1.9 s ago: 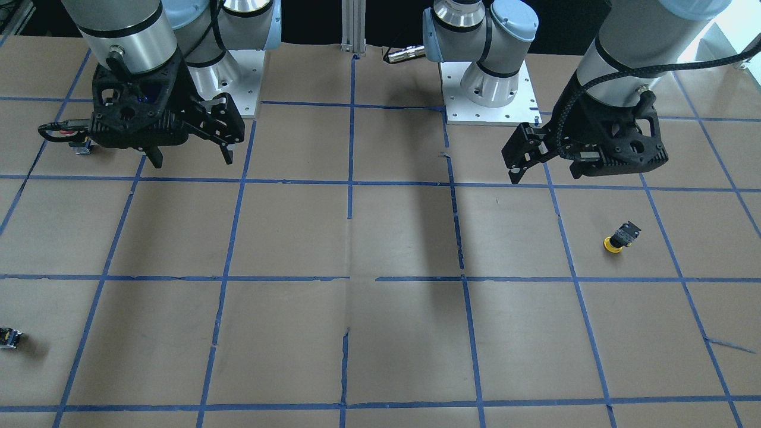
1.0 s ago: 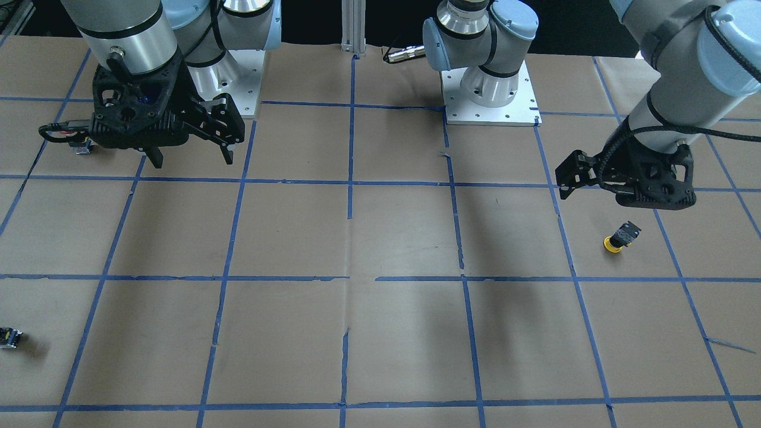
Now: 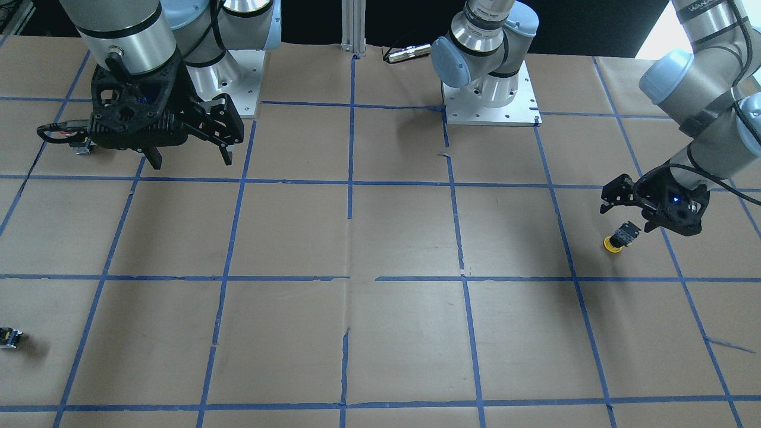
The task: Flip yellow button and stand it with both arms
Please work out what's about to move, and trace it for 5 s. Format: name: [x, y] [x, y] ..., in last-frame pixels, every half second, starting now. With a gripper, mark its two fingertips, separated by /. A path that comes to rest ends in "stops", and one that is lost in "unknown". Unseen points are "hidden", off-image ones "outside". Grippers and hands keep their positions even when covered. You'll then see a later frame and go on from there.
yellow push button: [622, 237] [622, 237] [621, 237] [620, 237] [618, 239] [571, 222] [504, 194] [432, 165] [373, 143] [360, 134] [358, 130]
robot's left gripper: [642, 228]/[602, 211] [645, 236]/[607, 215] [638, 241]/[605, 219] [628, 237]/[611, 225] [627, 239]/[611, 228] [583, 223]/[571, 211] [523, 194]/[522, 179] [439, 168]/[441, 151] [374, 143]/[377, 123] [364, 135]/[367, 115] [364, 131]/[367, 111]
robot's right gripper: [226, 161]/[162, 165] [226, 167]/[161, 171] [226, 169]/[161, 172] [226, 168]/[162, 172] [227, 168]/[162, 172] [227, 168]/[162, 172] [224, 170]/[160, 174] [221, 160]/[177, 168] [256, 113]/[233, 119] [278, 98]/[264, 104] [333, 100]/[315, 110]

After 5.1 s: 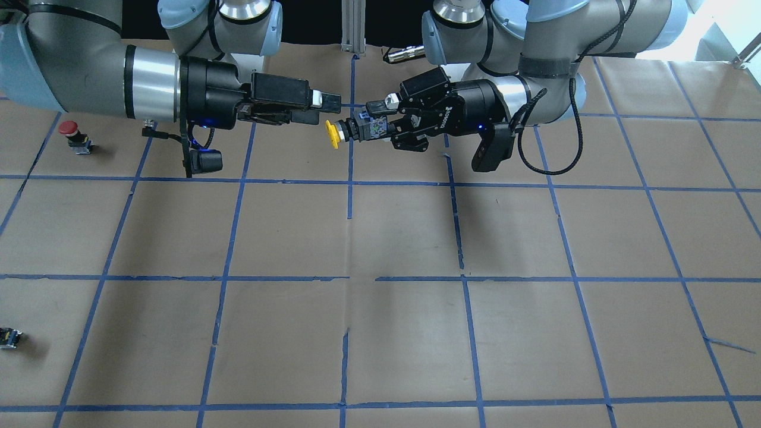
yellow push button: [358, 128] [345, 122] [340, 118] [340, 115] [340, 115] [338, 116] [332, 118] [325, 119] [288, 127] [219, 140] [157, 150]
robot's left gripper: [363, 131]/[366, 110] [347, 123]/[351, 101] [344, 119]/[348, 97] [346, 118]/[350, 96] [346, 118]/[350, 95] [346, 117]/[350, 95] [346, 118]/[350, 95] [349, 127]/[357, 85] [366, 126]/[374, 76] [402, 134]/[404, 83] [433, 162]/[424, 121]
robot's right gripper: [339, 104]/[319, 115] [343, 119]/[323, 129] [339, 119]/[325, 126] [331, 121]/[319, 127] [330, 122]/[322, 126] [329, 121]/[321, 126] [329, 119]/[320, 124] [328, 119]/[319, 124] [267, 140]/[259, 144] [209, 149]/[191, 156] [167, 143]/[146, 154]

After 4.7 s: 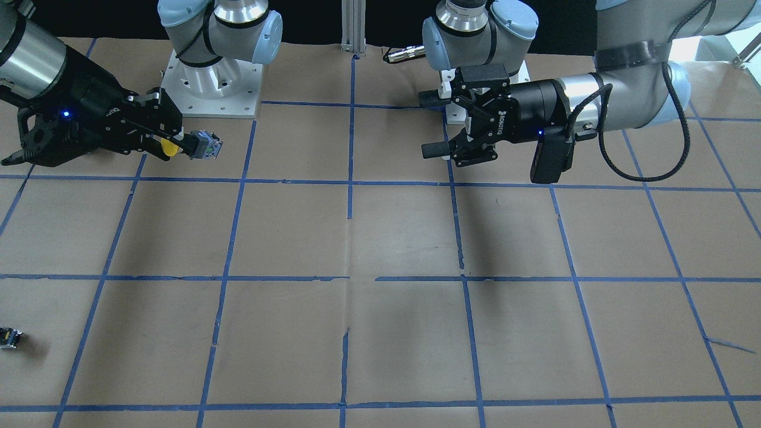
yellow push button: [190, 145] [133, 154] [78, 164] [68, 186] [59, 207] [51, 216] stops
robot's left gripper: [420, 148]/[418, 102] [446, 169]/[429, 136] [497, 171]/[462, 156] [545, 159]/[495, 156] [563, 148]/[507, 148] [562, 154]/[507, 156] [562, 145]/[507, 146] [568, 139]/[512, 140] stops
robot's right gripper: [191, 147]/[171, 155] [146, 143]/[125, 156] [87, 162]/[69, 180] [50, 186]/[36, 203] [52, 204]/[43, 220] [52, 206]/[44, 221] [54, 211]/[45, 225] [45, 202]/[24, 227] [31, 178]/outside [45, 151]/[0, 194] [91, 124]/[36, 164]

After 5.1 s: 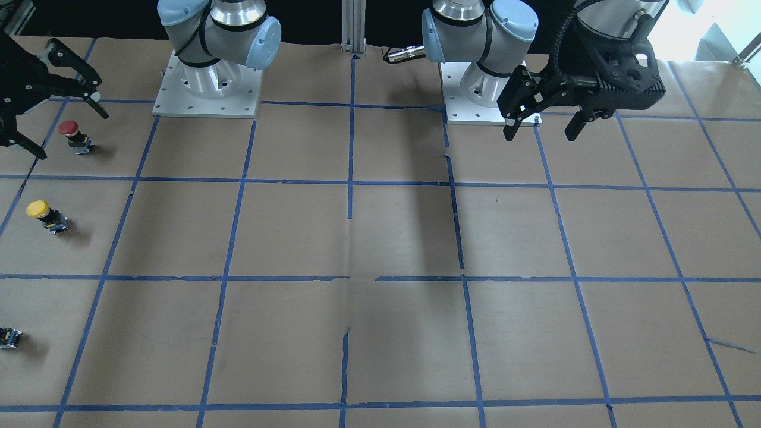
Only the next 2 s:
robot's right gripper: [104, 118]/[47, 155] [166, 114]/[102, 129] [196, 125]/[133, 122] [206, 134]/[145, 130] [207, 136]/[145, 132]

